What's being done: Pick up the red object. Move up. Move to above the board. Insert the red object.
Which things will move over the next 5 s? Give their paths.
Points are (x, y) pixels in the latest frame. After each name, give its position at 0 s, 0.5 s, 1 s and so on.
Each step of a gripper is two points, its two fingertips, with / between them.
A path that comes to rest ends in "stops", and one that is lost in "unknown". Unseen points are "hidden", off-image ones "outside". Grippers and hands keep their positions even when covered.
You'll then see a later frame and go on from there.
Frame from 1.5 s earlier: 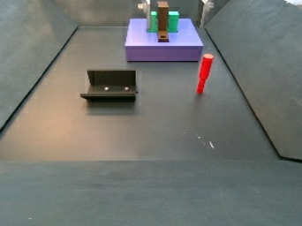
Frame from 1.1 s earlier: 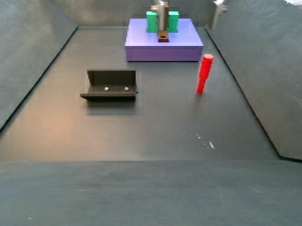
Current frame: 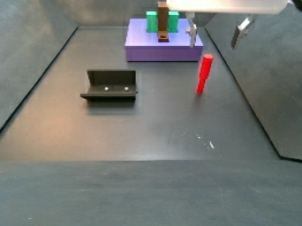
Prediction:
red peg: (205, 73) (205, 73) (206, 73) (208, 73) (209, 70) (211, 67) (211, 53) (218, 25) (228, 0) hidden hidden
gripper: (192, 45)/(230, 47) (190, 58)/(227, 59) (190, 70)/(224, 71) (199, 71)/(214, 71) (200, 68)/(216, 69) (201, 64)/(216, 65) (200, 58)/(216, 59) (209, 14)/(228, 15) outside outside outside

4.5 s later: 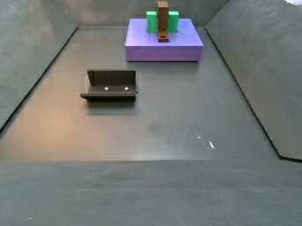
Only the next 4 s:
red peg: hidden hidden hidden hidden (162, 1) (163, 12) (165, 17) (166, 22) (164, 31)
gripper: outside outside outside outside outside (156, 9)/(169, 10) (157, 13)/(170, 15) (159, 20)/(171, 21) (157, 31)/(169, 32)

